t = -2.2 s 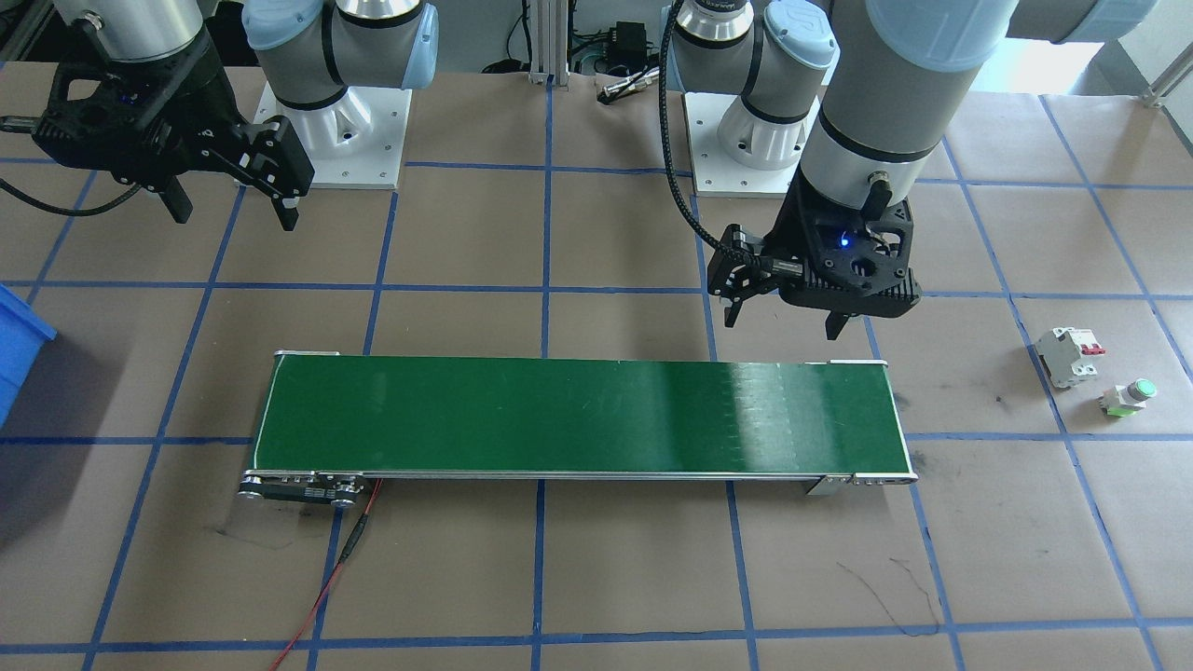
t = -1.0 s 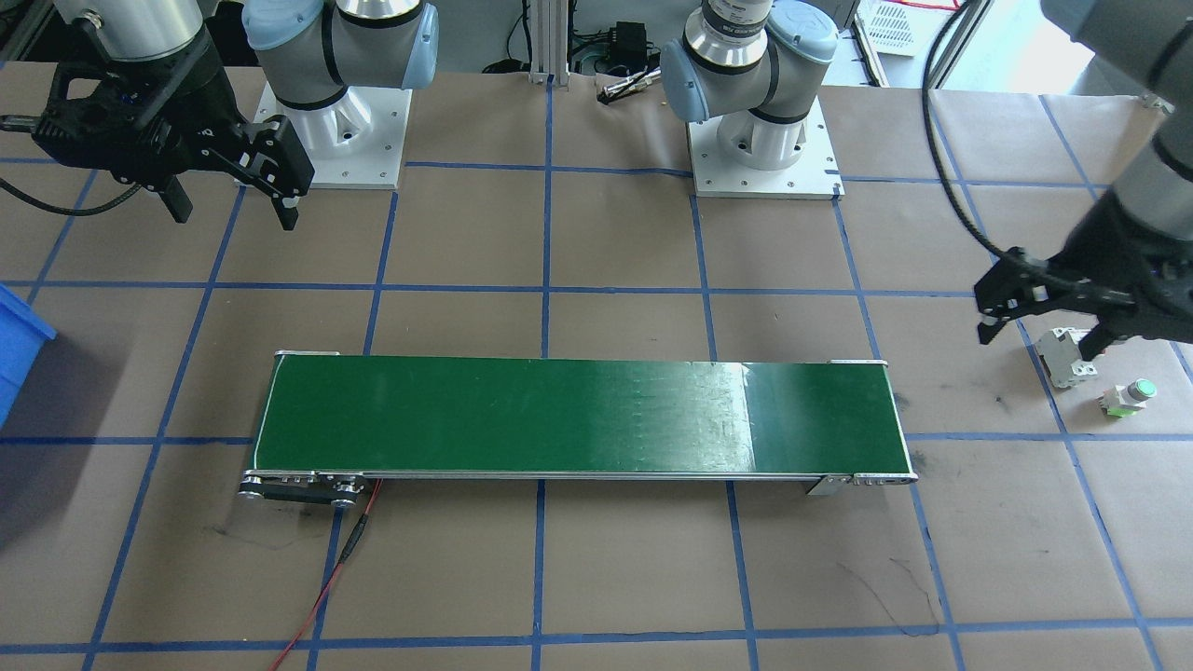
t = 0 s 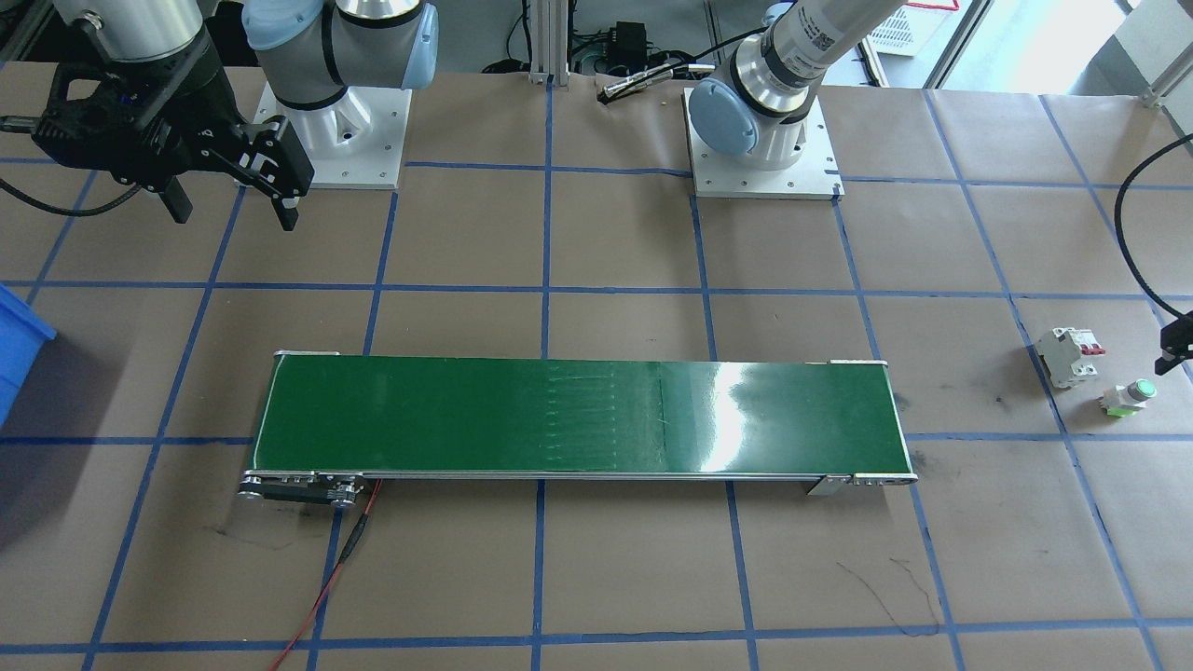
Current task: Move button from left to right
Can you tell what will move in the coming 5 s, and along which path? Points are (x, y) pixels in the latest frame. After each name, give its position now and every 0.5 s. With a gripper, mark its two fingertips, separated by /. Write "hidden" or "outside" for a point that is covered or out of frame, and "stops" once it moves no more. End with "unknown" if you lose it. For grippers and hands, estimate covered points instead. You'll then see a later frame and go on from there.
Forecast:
green push button with white body: (1128, 397) (1128, 397) (1128, 397) (1128, 397) (1128, 397) (1133, 399) (1132, 398) (1124, 389) (1115, 381) (1034, 392) (948, 404)
right gripper: (1159, 371)/(1191, 388) (1142, 382)/(1187, 400) (1125, 393)/(1182, 412) (1109, 402)/(1176, 422) (1106, 392)/(1170, 412) (1112, 396)/(1159, 408) (1112, 396)/(1150, 402) (1100, 388)/(1145, 392) (1088, 381)/(1139, 381) (1011, 391)/(1057, 393) (929, 403)/(969, 407)

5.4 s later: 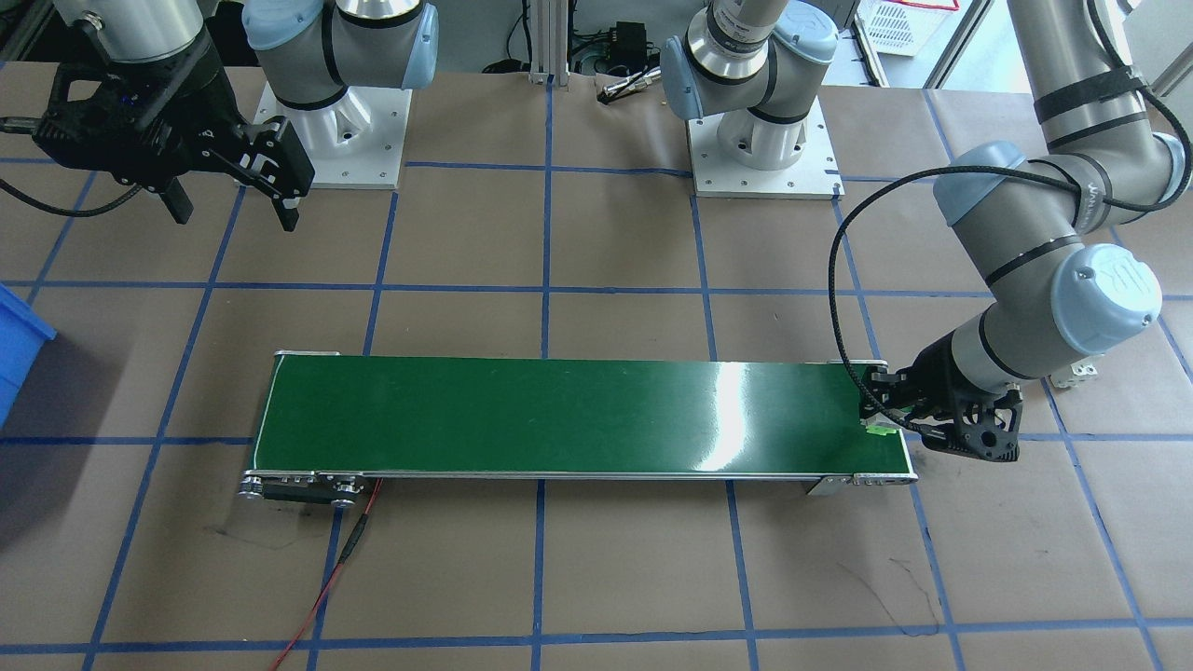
green push button with white body: (882, 414) (861, 413) (839, 412) (798, 411) (757, 410) (712, 409) (668, 408) (623, 408) (579, 406) (533, 406) (472, 409)
left gripper: (289, 229)/(181, 222) (289, 229)/(181, 222) (289, 230)/(181, 223) (292, 245)/(187, 238) (296, 266)/(193, 259) (308, 347)/(204, 343) (336, 398)/(234, 396) (390, 403)/(294, 400) (444, 412)/(352, 408) (498, 405)/(414, 404) (473, 406)/(401, 407)
right gripper: (867, 412)/(902, 417) (852, 404)/(908, 419) (836, 394)/(913, 418) (822, 335)/(903, 350) (809, 281)/(895, 287) stops

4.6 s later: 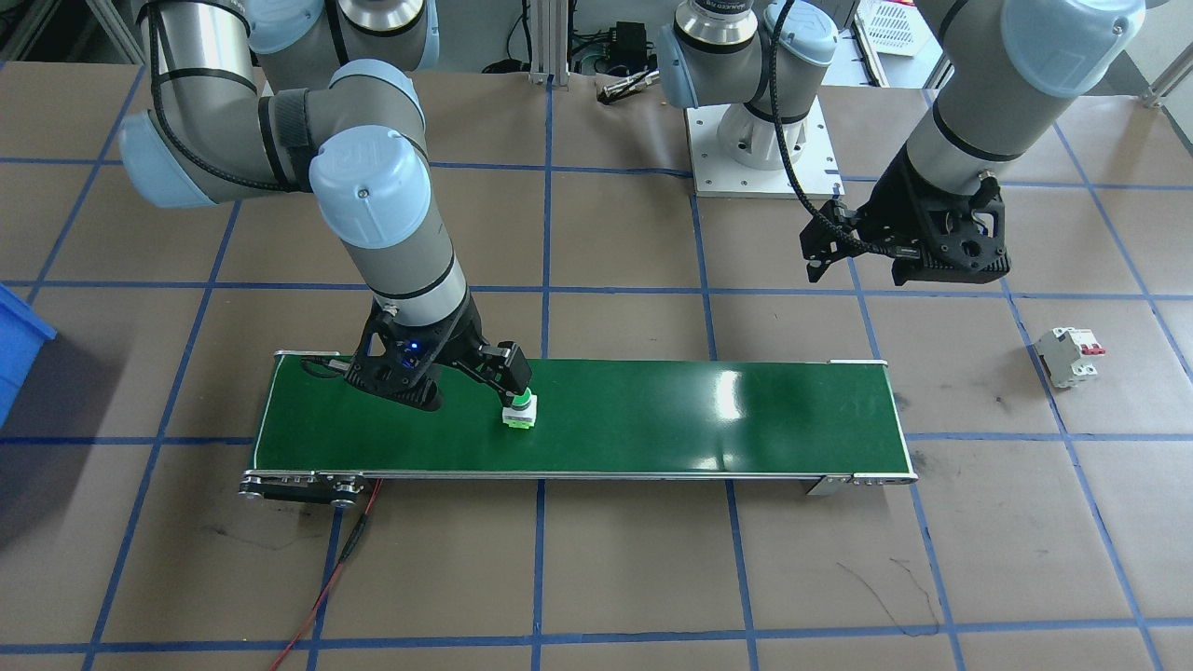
green push button with white body: (520, 406) (452, 410) (384, 415) (258, 406) (21, 371) hidden hidden hidden hidden hidden hidden
left gripper: (515, 403)/(432, 403) (456, 407)/(388, 408) (397, 412)/(344, 414) (275, 403)/(234, 404) (35, 365)/(0, 365) outside outside outside outside outside (95, 282)/(39, 279)

